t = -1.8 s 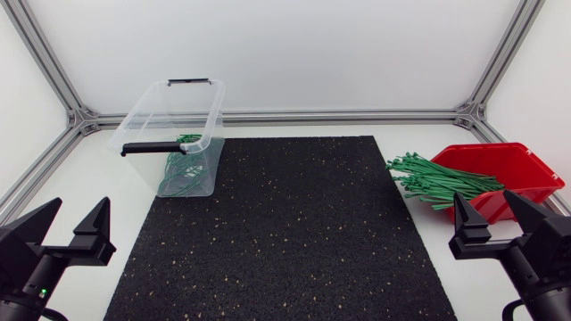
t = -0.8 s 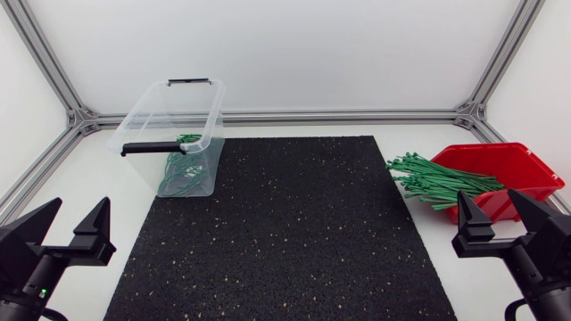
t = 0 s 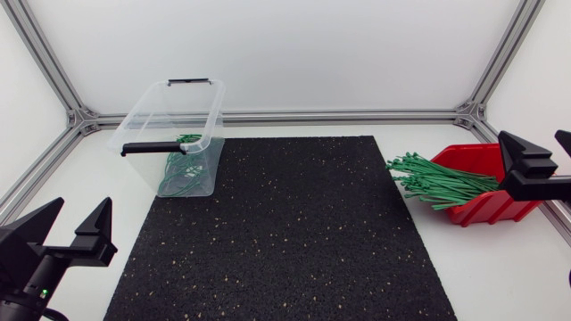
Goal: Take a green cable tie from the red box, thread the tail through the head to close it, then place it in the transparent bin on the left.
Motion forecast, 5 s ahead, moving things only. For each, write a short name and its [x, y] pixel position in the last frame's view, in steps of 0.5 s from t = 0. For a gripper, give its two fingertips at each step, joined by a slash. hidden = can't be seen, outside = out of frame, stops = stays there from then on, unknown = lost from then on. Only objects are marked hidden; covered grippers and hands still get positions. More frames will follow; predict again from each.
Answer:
robot's left gripper: [65, 199]/[116, 199] [65, 199]/[116, 199] [65, 199]/[116, 200] [65, 199]/[116, 200] [65, 199]/[116, 200] [66, 199]/[117, 200] [71, 199]/[120, 201] [72, 199]/[121, 201] [74, 199]/[123, 201] [76, 199]/[124, 201] [79, 199]/[127, 202]
robot's right gripper: [495, 135]/[560, 133] [472, 143]/[528, 122] [451, 191]/[477, 156] [454, 237]/[461, 196] [442, 247]/[441, 215] [435, 242]/[433, 213] [428, 241]/[426, 212] [430, 232]/[429, 204] [440, 228]/[439, 203] [443, 226]/[443, 203] [444, 212]/[444, 193]

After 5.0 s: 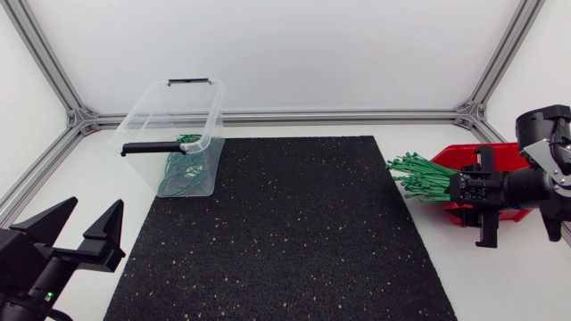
robot's right gripper: [444, 212]/[444, 193] [439, 206]/[439, 198] [440, 203]/[440, 202] [448, 187]/[448, 186] [431, 184]/[431, 183] [439, 201]/[439, 174] [434, 206]/[434, 196] [426, 209]/[426, 203] [424, 206]/[424, 197] [429, 208]/[429, 203] [432, 206]/[432, 205]

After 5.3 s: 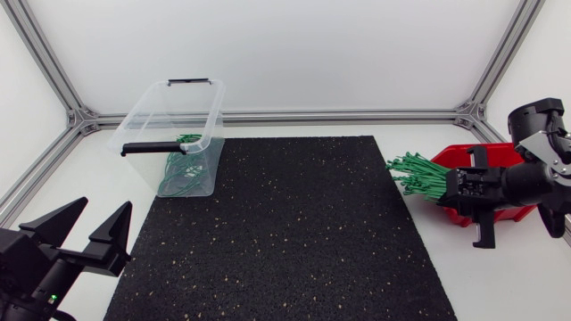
green cable tie: [469, 198] [445, 194] [421, 190] [398, 194] [382, 225] [366, 232] [358, 230] [347, 222] [331, 209] [314, 196] [302, 192]
robot's left gripper: [89, 199]/[136, 204] [90, 199]/[137, 204] [90, 199]/[137, 204] [102, 199]/[147, 208] [110, 200]/[154, 211] [110, 197]/[152, 206] [140, 168]/[169, 175] [199, 148]/[222, 151] [227, 132]/[237, 146] [252, 117]/[255, 124] [271, 120]/[276, 125]
robot's right gripper: [436, 206]/[436, 206] [438, 185]/[438, 185] [397, 151]/[397, 151] [353, 156]/[353, 156] [334, 173]/[334, 173] [323, 183]/[323, 183] [316, 182]/[316, 182] [309, 172]/[309, 172] [301, 154]/[301, 154] [283, 137]/[283, 137] [272, 132]/[272, 132]

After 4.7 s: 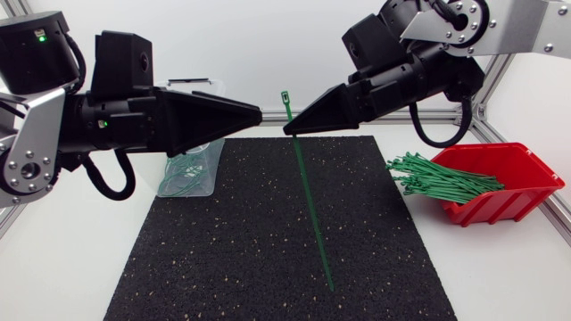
green cable tie: [308, 191] [298, 193] [293, 195] [292, 197] [290, 198] [290, 198] [290, 199] [291, 198] [292, 196] [292, 203] [278, 192]
robot's left gripper: [261, 113]/[263, 119] [273, 122]/[279, 126] [275, 122]/[280, 124] [276, 120]/[279, 121] [277, 122]/[279, 122] [278, 120]/[279, 120] [278, 119]/[278, 119] [278, 119]/[281, 120] [281, 119]/[282, 119] [284, 129]/[284, 129] [275, 126]/[276, 126]
robot's right gripper: [280, 133]/[280, 133] [269, 134]/[269, 134] [267, 134]/[267, 134] [268, 138]/[268, 138] [265, 139]/[265, 139] [263, 141]/[263, 141] [263, 142]/[263, 142] [264, 139]/[264, 139] [266, 140]/[266, 140] [268, 145]/[268, 145] [268, 144]/[269, 141]

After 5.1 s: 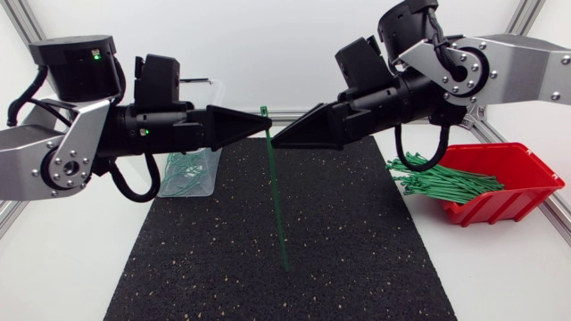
green cable tie: [275, 189] [263, 195] [252, 188] [236, 204] [234, 202] [234, 195] [240, 192] [247, 178] stops
robot's left gripper: [272, 126]/[272, 126] [264, 137]/[264, 137] [253, 129]/[253, 129] [234, 134]/[234, 134] [233, 128]/[233, 128] [236, 125]/[236, 125] [248, 126]/[248, 126] [260, 109]/[260, 109] [266, 103]/[266, 103] [271, 101]/[271, 101] [273, 114]/[273, 114]
robot's right gripper: [268, 145]/[271, 141] [276, 163]/[284, 150] [297, 189]/[306, 166] [315, 214]/[321, 177] [317, 207]/[327, 161] [319, 195]/[324, 150] [309, 199]/[303, 158] [287, 203]/[274, 165] [268, 220]/[247, 189] [255, 231]/[231, 210] [257, 231]/[235, 216]

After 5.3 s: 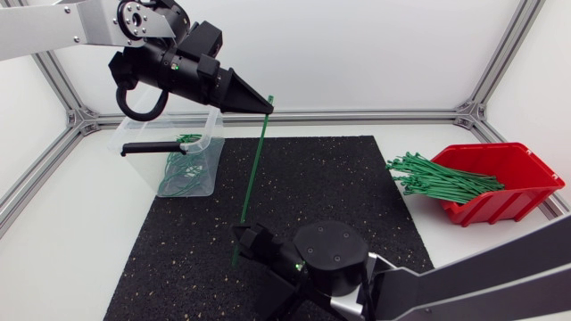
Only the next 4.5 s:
green cable tie: [252, 180] [251, 181] [251, 182] [252, 185] [257, 188] [263, 191] [265, 197] [266, 205] [266, 211] [267, 211]
robot's left gripper: [273, 114]/[273, 114] [273, 114]/[273, 114] [273, 115]/[273, 115] [273, 115]/[273, 115] [265, 126]/[265, 126] [246, 142]/[246, 142] [242, 155]/[242, 155] [247, 162]/[247, 162] stops
robot's right gripper: [250, 238]/[229, 226] [239, 246]/[224, 240] [235, 246]/[227, 243] [230, 244]/[228, 243] [220, 227]/[220, 227] [235, 246]/[235, 246] [245, 251]/[245, 251] [248, 261]/[248, 261] [258, 239]/[258, 239] [265, 220]/[265, 220]

